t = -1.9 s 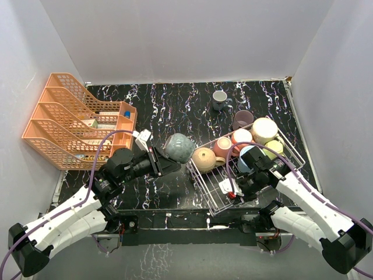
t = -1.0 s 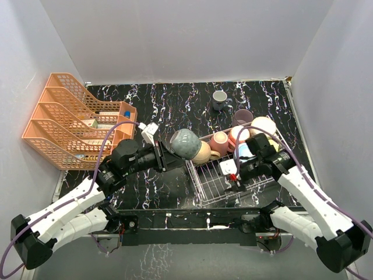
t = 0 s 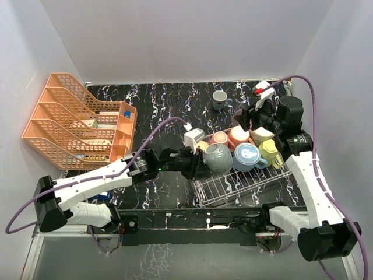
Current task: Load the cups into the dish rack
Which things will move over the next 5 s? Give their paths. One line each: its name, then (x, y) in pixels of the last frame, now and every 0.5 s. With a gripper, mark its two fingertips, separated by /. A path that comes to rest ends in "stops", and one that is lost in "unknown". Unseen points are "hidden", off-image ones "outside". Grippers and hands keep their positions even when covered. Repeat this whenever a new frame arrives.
round grey-green mug: (217, 159) (219, 165) (220, 171) (221, 173) (222, 174) (221, 174) (219, 173) (219, 173) (214, 174) (206, 175) (206, 175)
robot's left gripper: (209, 173)/(211, 174) (210, 182)/(213, 184) (208, 180)/(210, 182) (208, 180)/(210, 182) (208, 181)/(210, 183) (206, 178)/(210, 184) (206, 172)/(214, 182) (187, 152)/(201, 162) (162, 150)/(178, 155) (157, 157)/(173, 160) (157, 155)/(175, 160)
robot's right gripper: (235, 116)/(245, 109) (238, 113)/(248, 108) (238, 117)/(247, 111) (237, 118)/(247, 113) (236, 119)/(246, 113) (235, 121)/(244, 115) (234, 137)/(241, 128) (235, 164)/(236, 152) (225, 177)/(223, 167) (218, 178)/(215, 169) (218, 179)/(215, 166)

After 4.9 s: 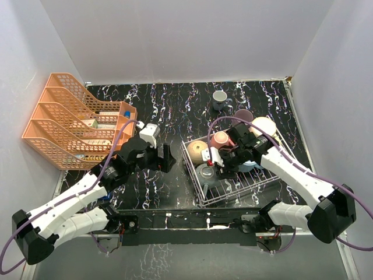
small grey-blue printed mug: (220, 100) (220, 100) (220, 100) (220, 100) (220, 100) (220, 100) (220, 100) (220, 100) (220, 100) (220, 99) (214, 84)
robot's left gripper: (157, 154)/(176, 160) (156, 141)/(175, 149) (148, 141)/(167, 148) (145, 141)/(164, 148) (142, 140)/(162, 148) (140, 139)/(160, 146) (138, 138)/(159, 145) (137, 139)/(157, 146) (137, 141)/(157, 148) (137, 141)/(157, 148) (140, 137)/(160, 145)
robot's right gripper: (218, 179)/(215, 166) (219, 170)/(217, 158) (221, 178)/(220, 174) (218, 177)/(218, 174) (222, 170)/(221, 163) (218, 138)/(223, 123) (222, 101)/(236, 93) (220, 96)/(231, 93) (222, 97)/(229, 95) (224, 95)/(225, 95) (218, 84)/(220, 84)

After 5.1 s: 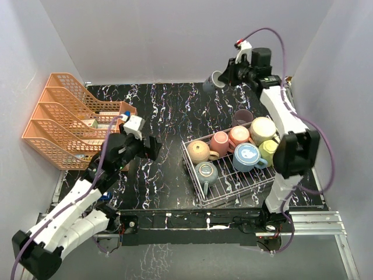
small grey-blue printed mug: (213, 82) (212, 109) (214, 118) (214, 118) (214, 118) (213, 118) (196, 119) (203, 139) (215, 154) (230, 164) hidden
robot's left gripper: (143, 135)/(163, 143) (173, 140)/(181, 154) (198, 137)/(208, 153) (210, 123)/(219, 132) (216, 123)/(219, 126) (216, 126)/(218, 128) (202, 129)/(203, 131) (198, 150)/(199, 151) (210, 168)/(213, 169) (223, 172)/(226, 173) (227, 170)/(230, 170)
robot's right gripper: (219, 78)/(220, 78) (216, 104)/(217, 104) (216, 117)/(215, 118) (215, 117)/(215, 119) (215, 118)/(215, 120) (216, 117)/(214, 125) (220, 118)/(219, 123) (234, 116)/(243, 107) (248, 120)/(262, 115) (250, 120)/(266, 114) (255, 115)/(272, 112)

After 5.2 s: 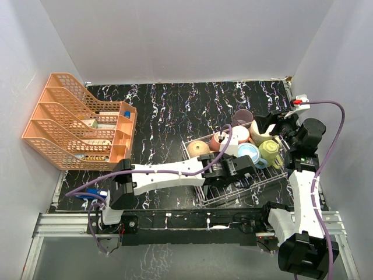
robot's left gripper: (226, 172)/(229, 172) (222, 173)/(225, 173) (221, 170)/(224, 170) (221, 168)/(228, 169) (219, 166)/(233, 167) (204, 160)/(224, 168) (174, 122)/(191, 126) (149, 135)/(167, 139) (140, 129)/(159, 133) stops
robot's right gripper: (256, 115)/(272, 113) (256, 115)/(273, 112) (257, 115)/(273, 112) (256, 115)/(272, 113) (252, 120)/(267, 115) (249, 118)/(264, 107) (253, 107)/(267, 96) (246, 104)/(260, 92) (246, 104)/(259, 94) (247, 116)/(257, 109) (245, 118)/(250, 114)

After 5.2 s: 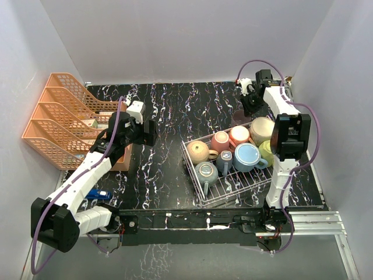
mauve mug: (241, 119) (235, 108) (230, 96) (227, 103) (225, 122) (224, 128) (225, 130) (225, 130) (224, 129) (208, 128) (202, 140)
robot's left gripper: (138, 130)/(158, 135) (137, 130)/(157, 134) (139, 130)/(158, 134) (164, 132)/(168, 129) (209, 162)/(210, 162) (226, 158)/(227, 153) (236, 147)/(235, 140) (237, 144)/(237, 142) (237, 144)/(236, 143) (219, 143)/(219, 143) (208, 158)/(208, 158)
robot's right gripper: (245, 116)/(247, 114) (241, 107)/(242, 106) (237, 87)/(239, 86) (233, 98)/(234, 96) (232, 112)/(233, 111) (231, 118)/(231, 116) (231, 119)/(232, 118) (232, 118)/(232, 116) (232, 122)/(233, 116) (233, 132)/(237, 115) (240, 130)/(247, 114)

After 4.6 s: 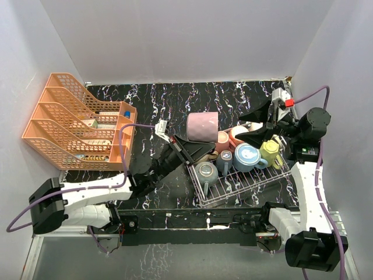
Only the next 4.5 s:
mauve mug: (202, 128) (202, 145) (217, 158) (233, 169) (237, 173) (237, 174) (233, 175) (232, 177) stops
robot's left gripper: (215, 144)/(215, 144) (208, 162)/(209, 163) (217, 175)/(218, 176) (227, 185)/(228, 186) (229, 187)/(231, 188) (228, 187)/(230, 188) (222, 186)/(224, 187) stops
robot's right gripper: (235, 134)/(238, 116) (241, 128)/(249, 113) (251, 117)/(263, 108) (256, 113)/(270, 107) stops

